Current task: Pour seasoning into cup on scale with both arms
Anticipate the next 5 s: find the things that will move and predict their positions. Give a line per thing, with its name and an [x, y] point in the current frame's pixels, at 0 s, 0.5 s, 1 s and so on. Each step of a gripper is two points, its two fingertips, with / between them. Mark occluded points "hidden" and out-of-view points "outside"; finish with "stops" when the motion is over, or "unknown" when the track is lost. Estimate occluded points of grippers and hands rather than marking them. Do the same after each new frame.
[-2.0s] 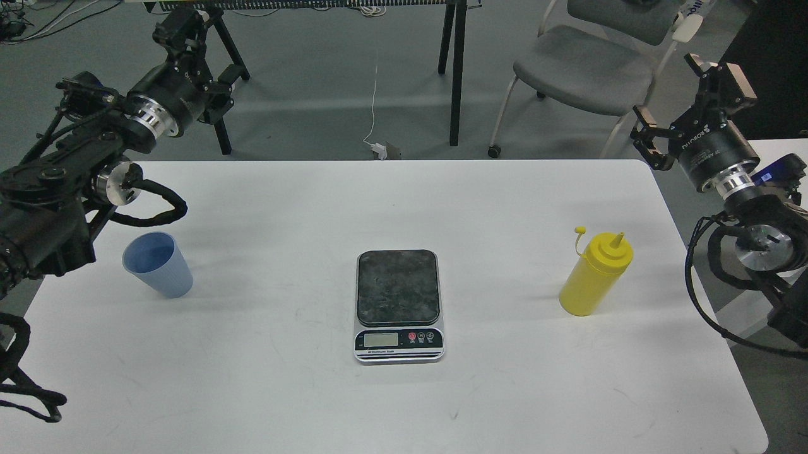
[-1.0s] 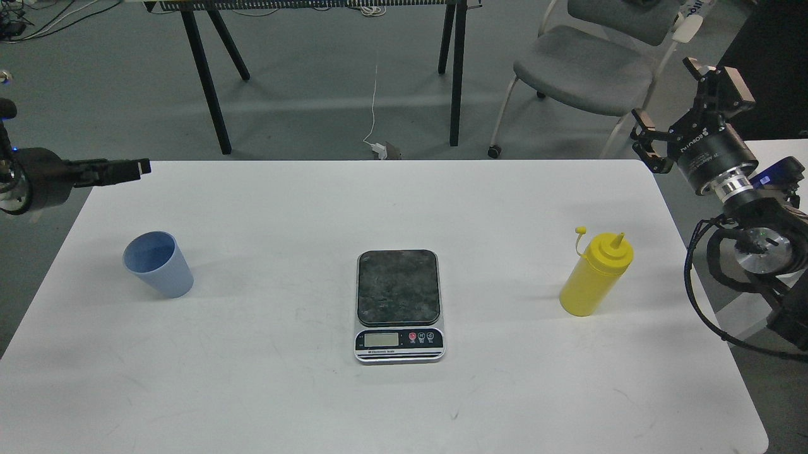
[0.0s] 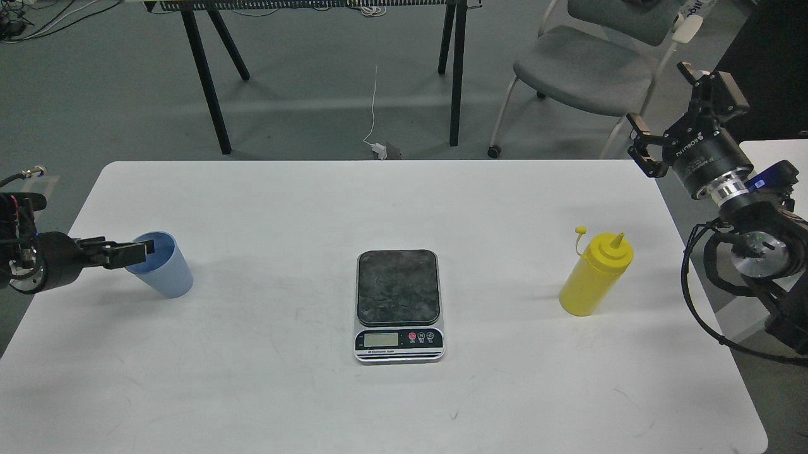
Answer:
blue plastic cup: [158, 264] [158, 264] [156, 261] [182, 228] [340, 211] [380, 239] [394, 266] [403, 268] [416, 265] stops
robot's left gripper: [151, 249]/[106, 244] [140, 251]/[133, 251] [135, 254]/[133, 253] [163, 208]/[161, 207] [357, 169]/[355, 167] [379, 220]/[377, 217] [393, 252]/[391, 248] [401, 247]/[399, 243] [426, 249]/[402, 220] [424, 37]/[384, 35] outside/[160, 4]
robot's right gripper: [682, 65]/[633, 111] [681, 69]/[633, 115] [678, 72]/[629, 117] [683, 70]/[634, 115] [695, 68]/[646, 114] [696, 73]/[646, 118] [693, 71]/[644, 116] [690, 73]/[642, 119] [688, 74]/[640, 119] [711, 65]/[656, 109] [763, 157]/[696, 186]

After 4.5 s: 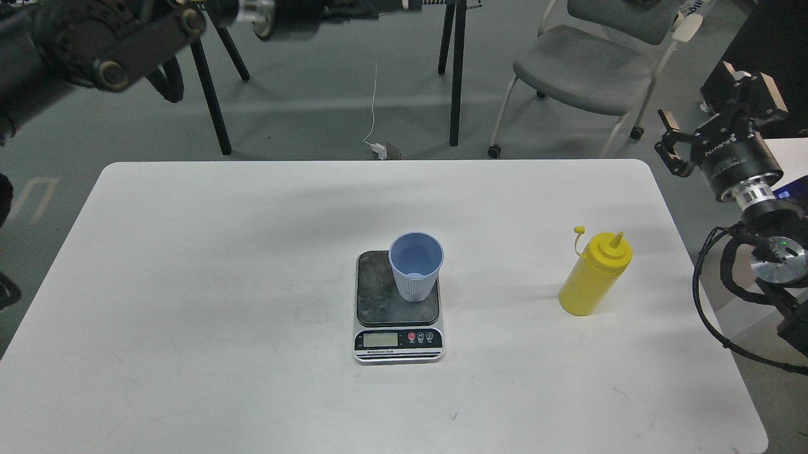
yellow squeeze bottle: [596, 272] [596, 272] [596, 272] [595, 272] [592, 269] [584, 258] [558, 220] [536, 176] [498, 147] [445, 160] [420, 154]
robot's left gripper: outside outside/[159, 22] [121, 35]/[159, 80] [128, 53]/[164, 97] [130, 55]/[166, 99] [130, 56]/[165, 100] [131, 58]/[166, 102] [145, 59]/[180, 103] [158, 60]/[192, 104] [168, 58]/[202, 101] [168, 58]/[202, 102]
robot's right gripper: [726, 65]/[667, 108] [758, 166]/[692, 195] [722, 257]/[663, 282] [664, 281]/[609, 302] [624, 263]/[571, 284] [607, 244]/[574, 257] [597, 238]/[571, 251] [524, 168]/[526, 187] [477, 156]/[491, 162] [431, 177]/[447, 175] [405, 169]/[422, 164]

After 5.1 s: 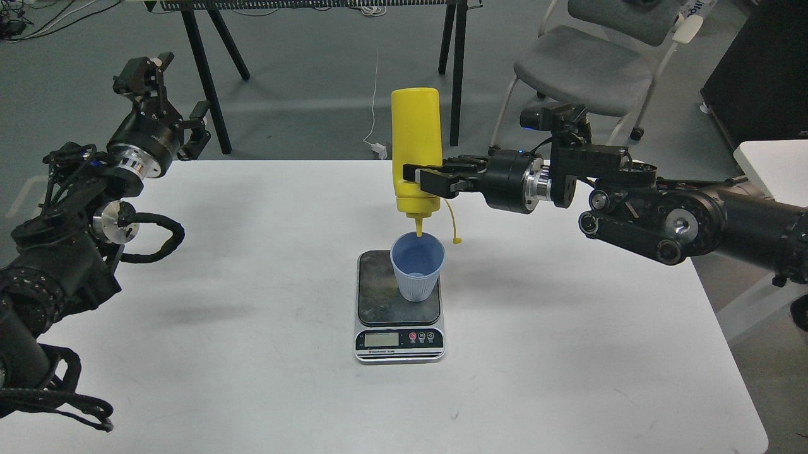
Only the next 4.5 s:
yellow squeeze bottle: [417, 153] [428, 126] [544, 123] [625, 171] [601, 231] [592, 253] [591, 261] stops
robot's right gripper: [404, 173]/[422, 167] [414, 140]/[432, 140] [593, 46]/[563, 75] [651, 175]/[615, 184] [618, 224]/[585, 229] [616, 243]/[569, 250] [616, 245]/[559, 255] [641, 282]/[584, 293] [803, 136]/[749, 181] [702, 8]/[655, 63]

